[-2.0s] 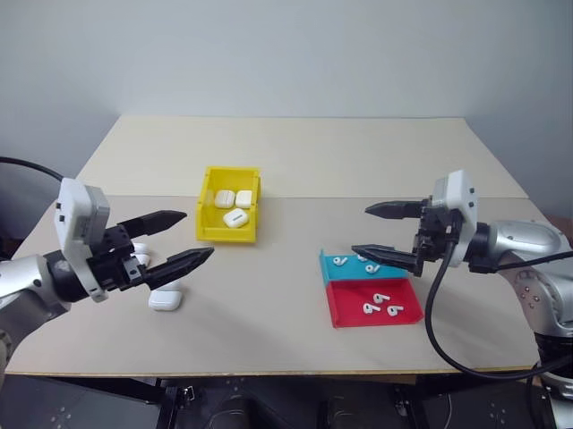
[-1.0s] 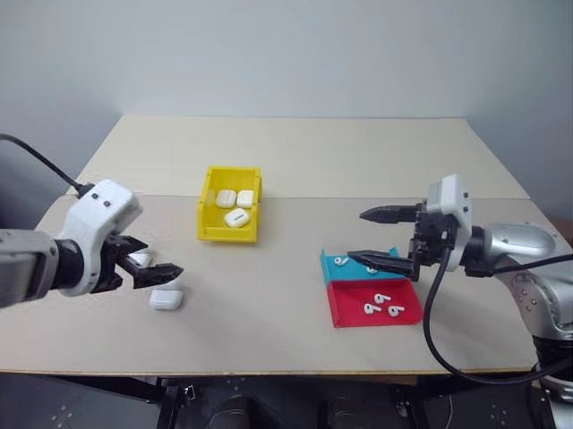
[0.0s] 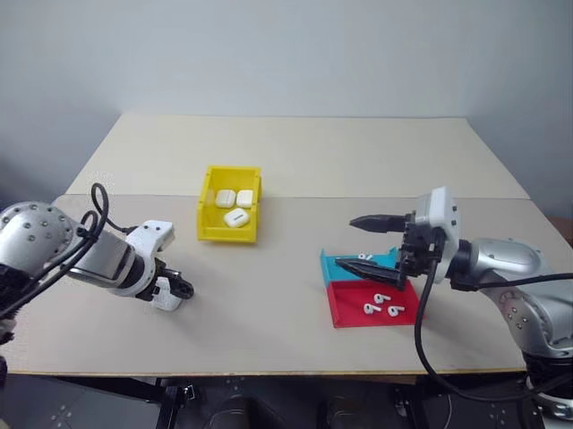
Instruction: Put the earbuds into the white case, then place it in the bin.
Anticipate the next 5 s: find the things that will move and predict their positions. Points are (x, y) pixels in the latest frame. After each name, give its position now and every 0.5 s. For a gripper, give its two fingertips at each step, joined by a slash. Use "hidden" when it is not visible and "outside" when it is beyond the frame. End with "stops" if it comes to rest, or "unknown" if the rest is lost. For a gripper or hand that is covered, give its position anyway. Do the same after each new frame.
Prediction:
white earbud case with hinged lid: (167, 296) (168, 298) (169, 298) (175, 289) (197, 244) (218, 198) (269, 221) (286, 240) (290, 246) stops
left gripper: (152, 286)/(192, 294) (149, 297)/(185, 303) (151, 300)/(183, 307) (159, 292)/(188, 301) (186, 247)/(213, 258) (212, 202)/(238, 215) (264, 217)/(286, 251) (281, 231)/(304, 268) (286, 239)/(309, 274) stops
right gripper: (349, 223)/(335, 260) (348, 227)/(333, 265) (348, 229)/(333, 266) (350, 230)/(334, 267) (357, 234)/(345, 273) (364, 237)/(356, 279) (365, 282)/(366, 320) (369, 288)/(366, 324) (369, 293)/(367, 323) (369, 297)/(367, 320) (369, 305)/(368, 313)

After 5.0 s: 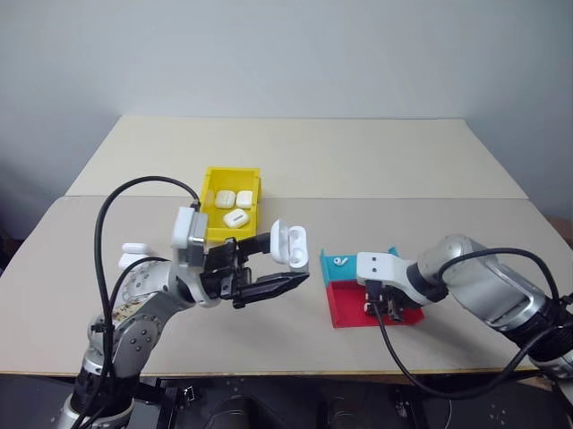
white earbud case with hinged lid: (290, 245) (288, 231) (294, 228) (297, 228) (292, 228) (285, 229) (282, 232) (279, 235) (278, 237) (280, 233) (288, 222)
white earbud: (371, 308) (348, 213) (333, 202) (309, 206) (298, 218) (290, 220) (286, 222) (283, 225) (281, 227) (284, 223) (293, 212)
white earbud: (340, 261) (340, 261) (340, 261) (340, 261) (340, 261) (338, 261) (335, 260) hidden hidden (335, 230) (336, 187)
left gripper: (286, 239)/(309, 274) (284, 226)/(307, 260) (290, 224)/(310, 258) (294, 224)/(313, 257) (288, 225)/(307, 257) (281, 225)/(300, 257) (278, 228)/(298, 259) (275, 229)/(296, 262) (273, 231)/(295, 264) (276, 227)/(297, 260) (284, 217)/(304, 250)
right gripper: (369, 305)/(368, 313) (347, 209)/(342, 218) (331, 197)/(325, 208) (307, 200)/(301, 211) (317, 196)/(307, 223) (332, 203)/(329, 235) (329, 238)/(341, 259) (329, 250)/(339, 266) (332, 256)/(337, 264) (334, 227)/(335, 238) (337, 180)/(332, 191)

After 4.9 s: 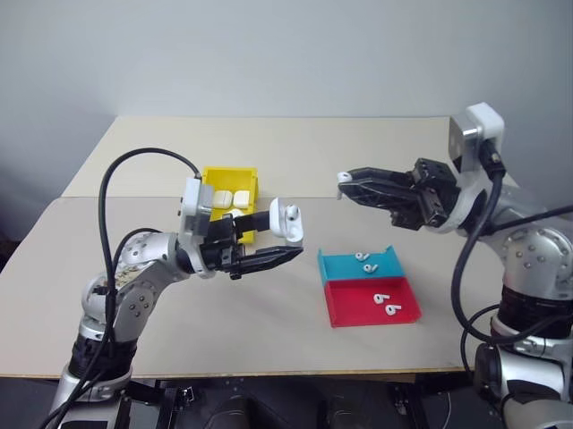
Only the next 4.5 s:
white earbud case with hinged lid: (287, 222) (292, 222) (292, 224) (294, 224) (299, 222) (296, 215) (281, 203) (244, 181) (224, 202) (221, 215)
white earbud: (343, 181) (310, 208) (301, 223) (301, 231) (305, 228) hidden hidden hidden hidden hidden
left gripper: (283, 217)/(304, 249) (288, 217)/(308, 250) (288, 220)/(308, 252) (290, 221)/(309, 253) (296, 219)/(313, 248) (291, 212)/(309, 237) (274, 200)/(295, 222) (234, 181)/(260, 198) (212, 197)/(243, 194) (182, 189)/(217, 211)
right gripper: (344, 174)/(338, 186) (311, 201)/(304, 214) (301, 215)/(295, 230) (299, 220)/(296, 240) (313, 215)/(312, 222) (316, 205)/(316, 209) (329, 198)/(328, 202) (341, 209)/(341, 213) (335, 210)/(335, 214) (346, 238)/(346, 240)

